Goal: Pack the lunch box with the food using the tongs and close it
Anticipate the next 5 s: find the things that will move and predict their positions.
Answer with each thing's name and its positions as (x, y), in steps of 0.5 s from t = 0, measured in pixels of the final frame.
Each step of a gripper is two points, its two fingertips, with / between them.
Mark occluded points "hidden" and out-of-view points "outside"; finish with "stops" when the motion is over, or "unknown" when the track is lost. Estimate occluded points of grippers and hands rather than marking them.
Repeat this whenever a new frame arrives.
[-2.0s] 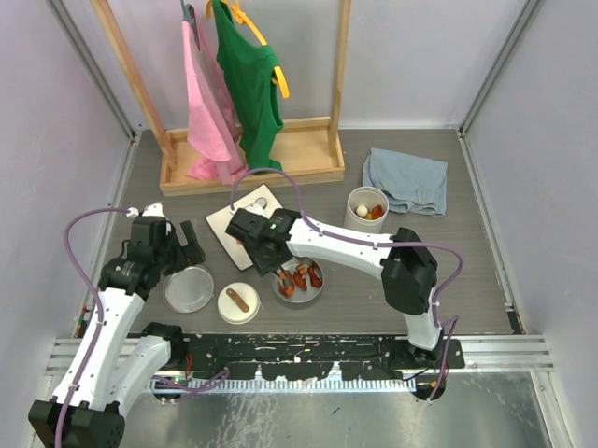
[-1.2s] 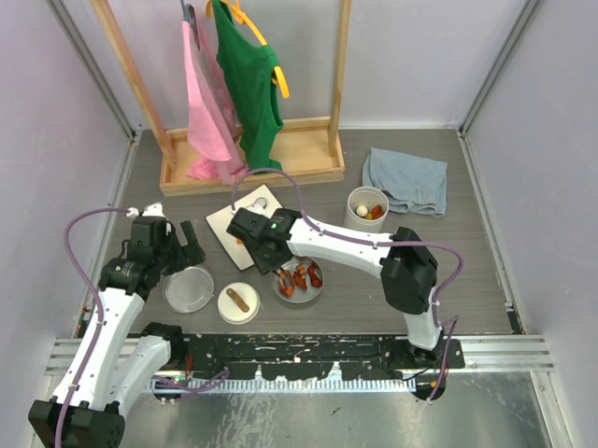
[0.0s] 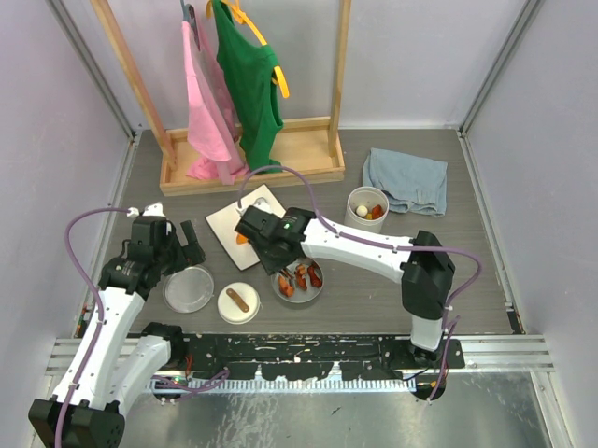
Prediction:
metal tongs: (276, 256) (301, 259) (328, 279) (331, 291) (333, 301) (329, 291) (309, 276) (281, 258) (258, 244) stops
dark red curved food piece: hidden (276, 239) (300, 258) (299, 278) (298, 293) stops
robot's right gripper: (272, 269)/(280, 265) (296, 266)/(305, 260) (326, 291)/(335, 284) (332, 310)/(341, 303) (331, 311)/(343, 301) (329, 298)/(342, 288) (314, 288)/(326, 278) (272, 262)/(286, 254) (252, 255)/(266, 247) (254, 256)/(268, 249) (250, 253)/(264, 246)

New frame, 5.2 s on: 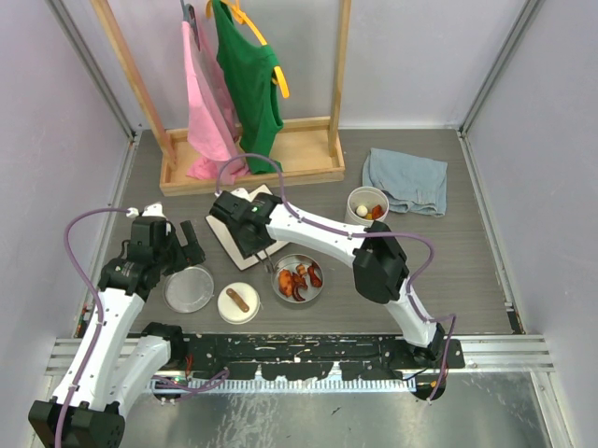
metal tongs: (255, 245) (255, 244) (254, 242) (254, 241) (254, 239) (270, 240) (305, 255) (326, 275) (322, 282) (319, 281) (311, 270)
yellow food piece: hidden hidden hidden hidden (237, 219) (251, 219) (281, 231) (299, 253) (297, 264) stops
robot's right gripper: (251, 254)/(264, 246) (252, 252)/(264, 246) (254, 249)/(264, 244) (254, 250)/(263, 245) (251, 250)/(260, 245) (269, 249)/(278, 244) (309, 263)/(319, 258) (324, 291)/(334, 285) (319, 294)/(329, 288) (314, 292)/(329, 284) (313, 283)/(326, 275)

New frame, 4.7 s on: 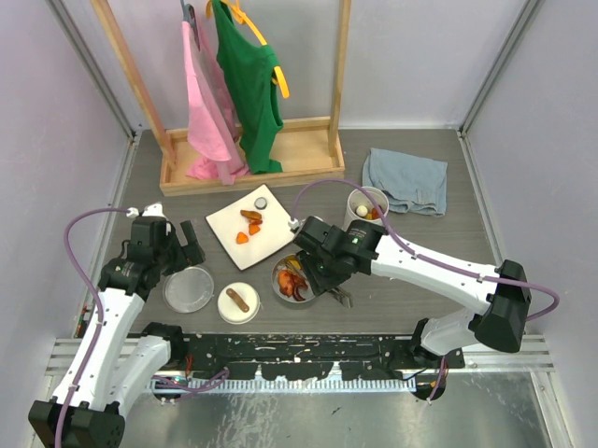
metal tongs: (318, 280) (305, 261) (291, 242) (276, 229) (267, 225) (266, 223) (266, 223) (267, 224) (268, 224) (269, 221) (281, 226)
robot's right gripper: (315, 291)/(328, 284) (306, 270)/(321, 263) (288, 255)/(303, 248) (276, 241)/(290, 234) (264, 236)/(277, 228) (265, 234)/(275, 227) (265, 233)/(274, 227) (267, 237)/(278, 229) (271, 233)/(279, 227) (272, 233)/(280, 227) (273, 226)/(280, 222)

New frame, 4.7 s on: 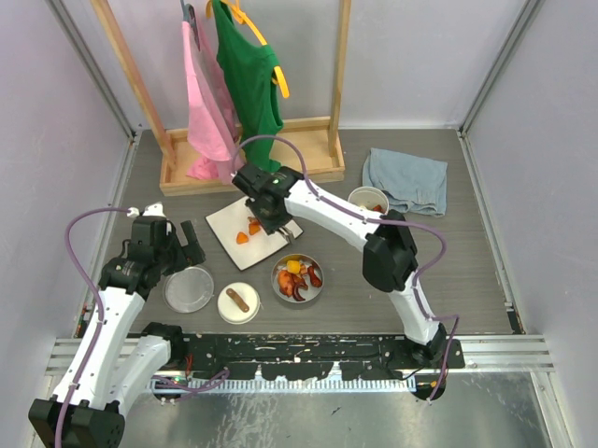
metal tongs: (271, 219) (290, 232) (310, 248) (327, 290) (320, 296) (310, 275) (299, 254) (286, 234) (276, 219) stops
brown chicken wing piece: hidden hidden (285, 225) (295, 271) (284, 279) stops
robot's right gripper: (273, 231)/(280, 226) (278, 232)/(285, 228) (306, 257)/(314, 254) (322, 300)/(329, 298) (313, 307)/(322, 304) (318, 289)/(332, 285) (305, 264)/(320, 260) (277, 235)/(293, 229) (273, 228)/(288, 220) (271, 231)/(284, 223) (272, 232)/(282, 225)

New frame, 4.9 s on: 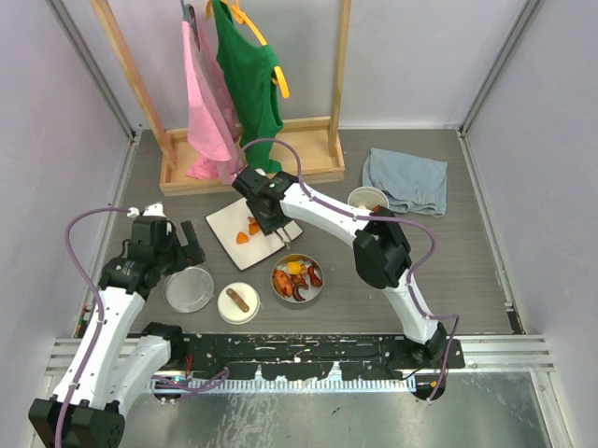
metal tongs: (273, 223) (279, 225) (286, 226) (310, 253) (326, 282) (332, 289) (332, 281) (304, 258) (279, 241) (275, 236) (273, 231)
sushi roll piece: hidden hidden (263, 205) (281, 233) (298, 266) (307, 277) stops
robot's right gripper: (272, 232)/(282, 226) (276, 232)/(286, 226) (281, 235)/(291, 230) (307, 260)/(317, 255) (323, 297)/(333, 291) (331, 302)/(343, 294) (328, 292)/(343, 282) (301, 267)/(317, 257) (274, 253)/(288, 245) (267, 244)/(278, 238) (270, 242)/(280, 237)

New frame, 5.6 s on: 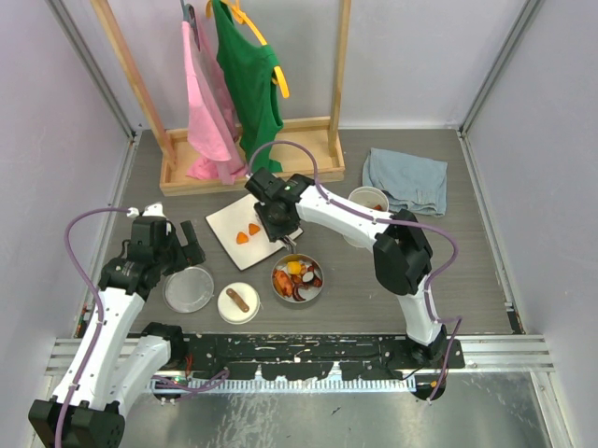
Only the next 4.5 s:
metal tongs: (276, 228) (278, 229) (285, 230) (312, 259) (328, 283) (321, 285) (308, 267) (296, 248) (285, 241) (276, 240)
small reddish shrimp piece: hidden hidden (267, 214) (286, 243) (296, 267) (292, 278) stops
robot's right gripper: (274, 240)/(283, 236) (276, 241)/(283, 237) (282, 240)/(290, 237) (312, 267)/(319, 264) (323, 295)/(330, 292) (318, 301)/(327, 297) (322, 273)/(336, 268) (298, 256)/(312, 251) (271, 253)/(284, 245) (269, 251)/(282, 243)

